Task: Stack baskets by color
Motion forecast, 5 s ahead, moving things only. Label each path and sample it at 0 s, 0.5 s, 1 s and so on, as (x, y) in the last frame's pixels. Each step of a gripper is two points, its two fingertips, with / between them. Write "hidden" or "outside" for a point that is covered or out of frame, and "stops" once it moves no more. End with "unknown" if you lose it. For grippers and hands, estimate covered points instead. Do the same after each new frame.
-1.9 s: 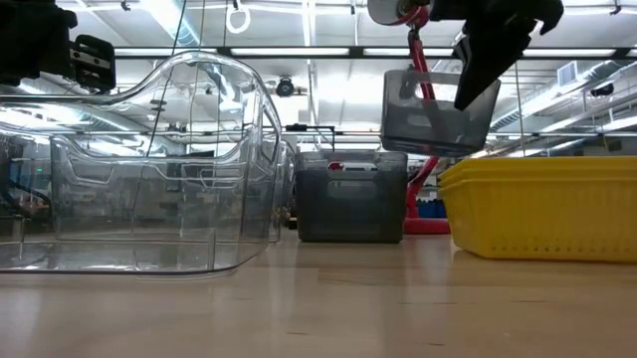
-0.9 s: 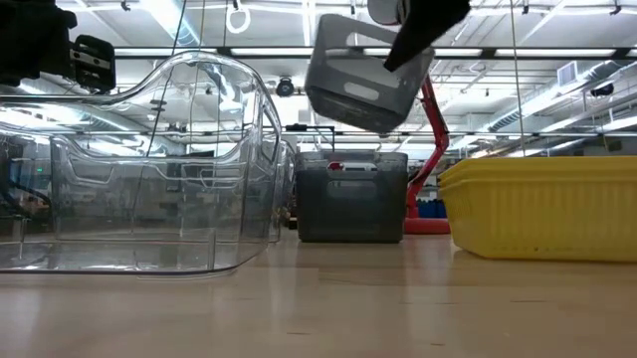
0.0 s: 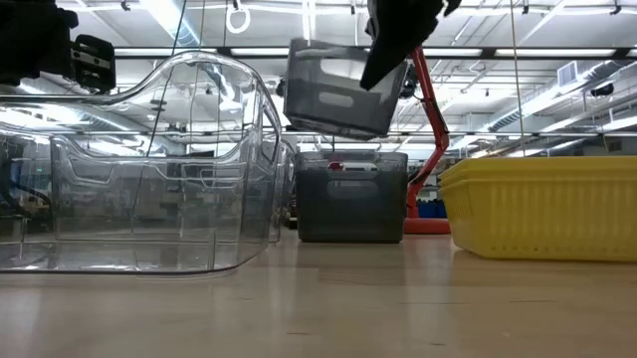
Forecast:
gray plastic basket: (344, 89) (355, 123) (360, 136) (360, 141) (359, 159) stops
robot's left gripper: (67, 18)/(56, 13) (66, 21)/(58, 17) (66, 22)/(58, 18) (66, 22)/(58, 19) (67, 23)/(57, 19) (66, 22)/(58, 19) (66, 22)/(58, 19) (66, 22)/(58, 19) outside (104, 11)/(101, 7) (101, 66)/(98, 61)
robot's right gripper: (364, 88)/(364, 88) (375, 126)/(375, 126) (383, 131)/(383, 131) (383, 130)/(383, 131) (389, 128)/(386, 132) (388, 114)/(386, 120) (388, 63)/(383, 68) (377, 57)/(373, 62) (396, 42)/(391, 50) (395, 32)/(390, 40) (391, 35)/(388, 42)

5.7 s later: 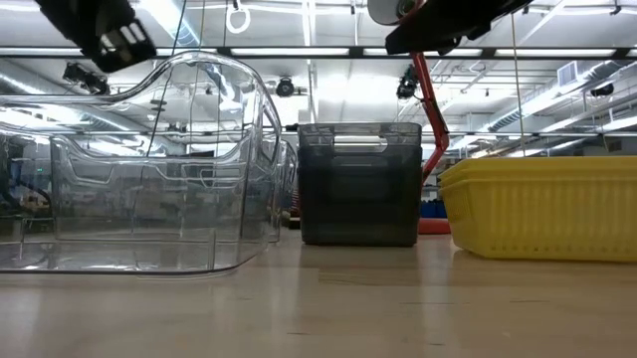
clear plastic bin: (124, 177) (124, 177) (124, 177) (132, 141) (139, 106) (149, 69) (164, 44) (161, 81) (175, 105) (164, 119) (161, 139)
clear plastic bin: (181, 193) (181, 193) (181, 193) (181, 193) (181, 193) (181, 193) (181, 193) (181, 193) (178, 193) (164, 192) (161, 192)
robot's left gripper: (94, 46)/(77, 24) (71, 73)/outside (63, 117)/outside (65, 183)/(25, 178) (31, 191)/(27, 191) outside (126, 40)/(125, 39) (142, 107)/(141, 107) (156, 120)/(155, 120) (142, 137)/(140, 137) (171, 111)/(152, 111)
robot's right gripper: (387, 44)/(385, 50) (391, 51)/(388, 56) (391, 51)/(388, 57) (391, 50)/(388, 56) (393, 58)/(390, 64) (400, 29)/(398, 36) (410, 13)/(407, 21) (417, 8)/(414, 16) (419, 14)/(416, 23) stops

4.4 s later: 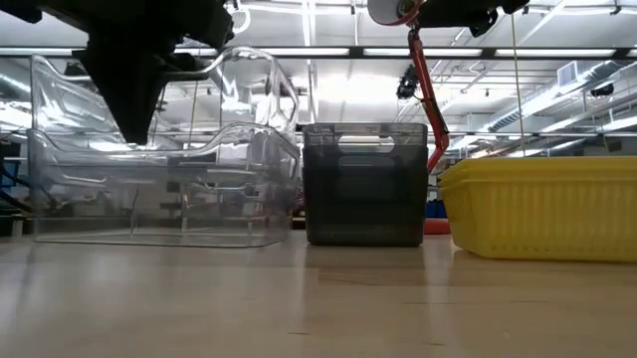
clear plastic bin: (164, 115) (162, 135) (160, 154) (158, 166) stops
clear plastic bin: (229, 196) (229, 196) (229, 196) (229, 196) (229, 196) (231, 180) (234, 122) (213, 61) (159, 35) (144, 60) (151, 49)
robot's left gripper: (143, 135)/(143, 135) (157, 116)/(137, 112) (202, 134)/(198, 138) (232, 153)/(230, 155) (220, 176)/(218, 178) (215, 173)/(215, 173) (198, 106)/(198, 106) (136, 19)/(136, 19) outside (29, 27)/(28, 27) (75, 34)/(75, 34)

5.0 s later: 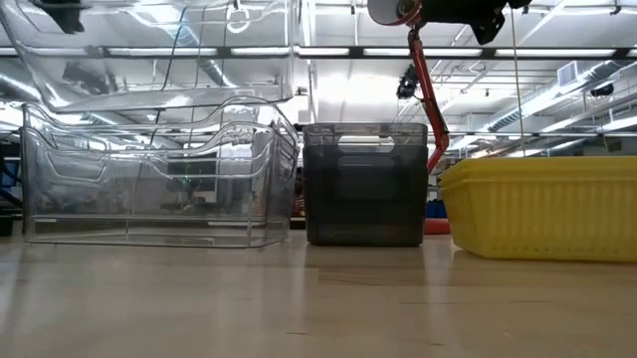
clear plastic bin: (158, 166) (158, 166) (158, 166) (144, 164) (129, 162) (122, 161) (126, 162) stops
clear plastic bin: (158, 192) (158, 192) (158, 192) (144, 192) (129, 191) (122, 191) (125, 191) stops
clear plastic bin: (151, 49) (156, 49) (149, 88) (139, 93) (129, 98) (125, 107) (128, 121) (130, 134) stops
robot's left gripper: (75, 34)/(75, 34) (84, 38)/(84, 38) (77, 52)/(77, 52) (69, 73)/(69, 73) (42, 77)/(42, 77) (32, 78)/(29, 78) (58, 69)/(13, 67) (146, 6)/outside (161, 1)/outside (172, 7)/(171, 7) (168, 27)/(168, 27)
robot's right gripper: (421, 4)/(418, 17) outside/(415, 9) outside/(415, 9) outside/(415, 8) outside/(415, 8) outside/(415, 7) outside/(415, 5) outside (444, 10)/(438, 22) (484, 27)/(477, 39) (498, 55)/(494, 62)

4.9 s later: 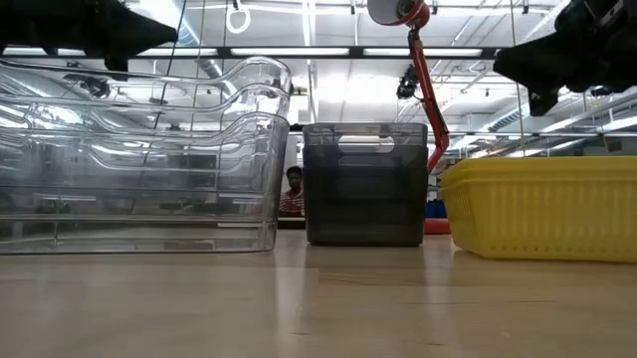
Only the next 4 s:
robot's left gripper: (171, 32)/(171, 32) (150, 17)/(150, 17) (146, 24)/(144, 21) stops

